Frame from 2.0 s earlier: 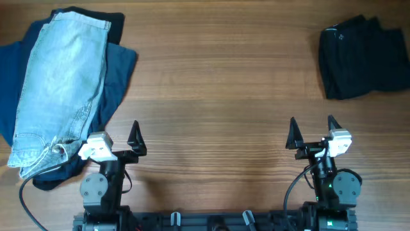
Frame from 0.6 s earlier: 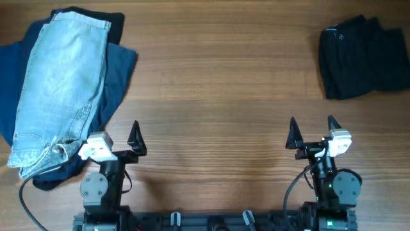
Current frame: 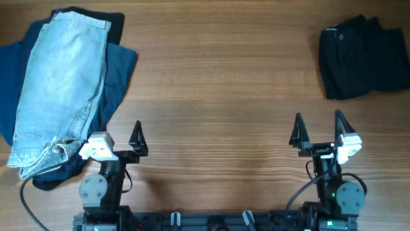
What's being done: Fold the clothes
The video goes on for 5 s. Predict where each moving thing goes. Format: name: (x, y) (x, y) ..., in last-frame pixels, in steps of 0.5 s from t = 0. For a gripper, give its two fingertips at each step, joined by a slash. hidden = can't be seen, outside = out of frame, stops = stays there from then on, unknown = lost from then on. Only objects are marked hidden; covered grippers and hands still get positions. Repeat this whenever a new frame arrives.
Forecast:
robot's left gripper: (106, 124)/(139, 122) (106, 110)/(140, 110) (120, 103)/(151, 98) (136, 103)/(164, 98) (66, 135)/(91, 109) (54, 144)/(76, 116) (56, 146)/(77, 117) (57, 148)/(78, 119) (65, 155)/(85, 127) (67, 151)/(86, 123) (54, 141)/(75, 115)
robot's right gripper: (299, 114)/(335, 110) (300, 98)/(337, 89) (277, 48)/(301, 44) (263, 53)/(278, 55) (254, 61)/(277, 64) (247, 60)/(271, 61) (243, 62)/(267, 62) (238, 63)/(263, 62) (238, 59)/(264, 57) (232, 67)/(257, 65) (234, 64)/(260, 62)

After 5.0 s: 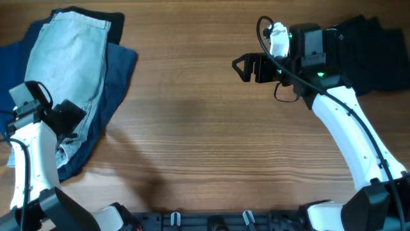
light blue denim shorts: (60, 92) (60, 92) (60, 92) (61, 66) (171, 60) (182, 58) (188, 57) (193, 64) (202, 76) (212, 78) (217, 77)
robot's left gripper: (54, 141)/(75, 115) (49, 148)/(71, 124) (59, 142)/(59, 141) (60, 63)/(60, 63) outside outside outside outside (169, 66)/(179, 64) (178, 111)/(197, 111) (183, 112)/(201, 115)
robot's right gripper: (234, 64)/(260, 62) (234, 66)/(261, 64) (236, 65)/(263, 63) (237, 62)/(262, 61) (297, 51)/(321, 58) (261, 75)/(281, 74) (197, 82)/(222, 82) (223, 82)/(223, 82) (255, 77)/(255, 77) (266, 69)/(266, 69) (267, 67)/(268, 67)

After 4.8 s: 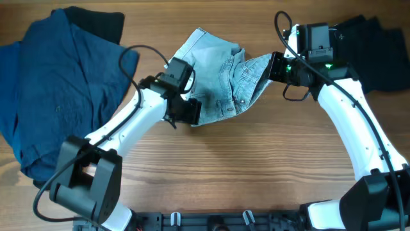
light blue denim shorts: (217, 77) (217, 77) (217, 77) (228, 65) (232, 83) (229, 86) (226, 89) (225, 90) (225, 89) (225, 89) (222, 84)
robot's left gripper: (179, 114)/(198, 117) (183, 114)/(203, 117) (198, 117)/(198, 117) (191, 50)/(192, 50) (159, 51)/(159, 52) (157, 77)/(157, 77) (185, 30)/(186, 30) (168, 24)/(199, 18) (175, 60)/(203, 64) (186, 63)/(208, 77) (190, 24)/(191, 25)
robot's right gripper: (268, 67)/(268, 67) (267, 68)/(268, 68) (267, 68)/(268, 68) (283, 54)/(284, 54) (332, 53)/(333, 53) (340, 88)/(341, 88) (283, 26)/(284, 26) (251, 23)/(279, 26) (249, 52)/(277, 56) (264, 46)/(292, 52) (264, 42)/(291, 47)

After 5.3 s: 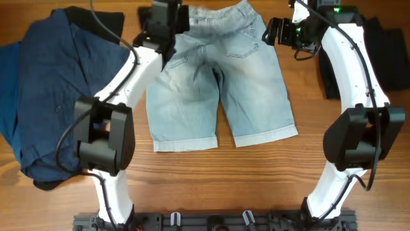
light blue denim shorts: (219, 78) (218, 75) (218, 75) (218, 75) (214, 75) (209, 74) stops
robot's left gripper: (151, 9)/(180, 9) (155, 82)/(186, 79) (171, 115)/(193, 112) (176, 132)/(177, 132) (142, 127)/(143, 127) (146, 120)/(171, 114) (163, 96)/(191, 92) (170, 101)/(198, 99) (172, 103)/(199, 101) stops
robot's right gripper: (263, 38)/(291, 43) (267, 66)/(294, 72) (264, 84)/(289, 90) (263, 79)/(288, 85) (262, 73)/(288, 79) (261, 25)/(285, 26) outside (232, 8)/(249, 8) (232, 12)/(249, 13) (243, 7)/(259, 7) (245, 16)/(253, 16)

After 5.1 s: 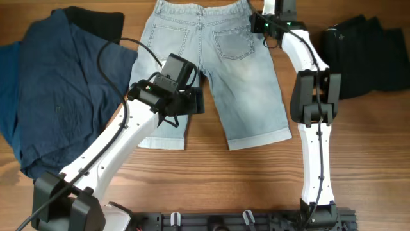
light blue denim shorts: (208, 74) (229, 83) (238, 94) (238, 94) (238, 94) (239, 91) (241, 86) (239, 84) (235, 83) (232, 80) (237, 77)
robot's left gripper: (174, 104)/(201, 102) (176, 99)/(203, 97) (174, 107)/(199, 105) (125, 92)/(147, 91) (130, 105)/(150, 105) (140, 97)/(141, 96) (138, 40)/(138, 40) (118, 55)/(131, 49) (149, 66)/(174, 58) (178, 67)/(205, 66) (196, 77)/(222, 79)
robot's right gripper: (250, 19)/(251, 19) (284, 27)/(284, 27) (301, 49)/(327, 57) (290, 45)/(317, 51) (287, 43)/(314, 49) (287, 42)/(315, 47) (283, 38)/(310, 43) (276, 10)/(304, 14) (251, 28)/(275, 23) (257, 35)/(258, 35) (283, 29)/(291, 32)

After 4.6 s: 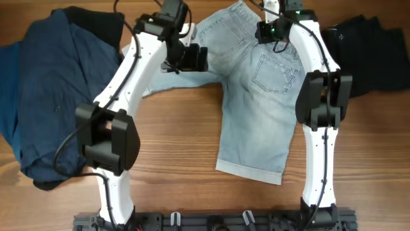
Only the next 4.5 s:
light blue denim shorts: (232, 80) (238, 76) (243, 73) (234, 71) (222, 68) (211, 66) stops
robot's left gripper: (181, 68)/(207, 68) (195, 85)/(221, 88) (187, 126)/(210, 131) (204, 131)/(204, 132) (172, 116)/(172, 116) (126, 70)/(142, 70) (136, 93)/(160, 83) (160, 144)/(175, 125) (153, 141)/(160, 118) (148, 133)/(148, 132)
robot's right gripper: (258, 34)/(259, 34) (279, 27)/(301, 35) outside outside outside (291, 5)/(322, 10) (297, 43)/(327, 56) (290, 69)/(308, 83) (273, 85)/(289, 99) (279, 89)/(286, 94)

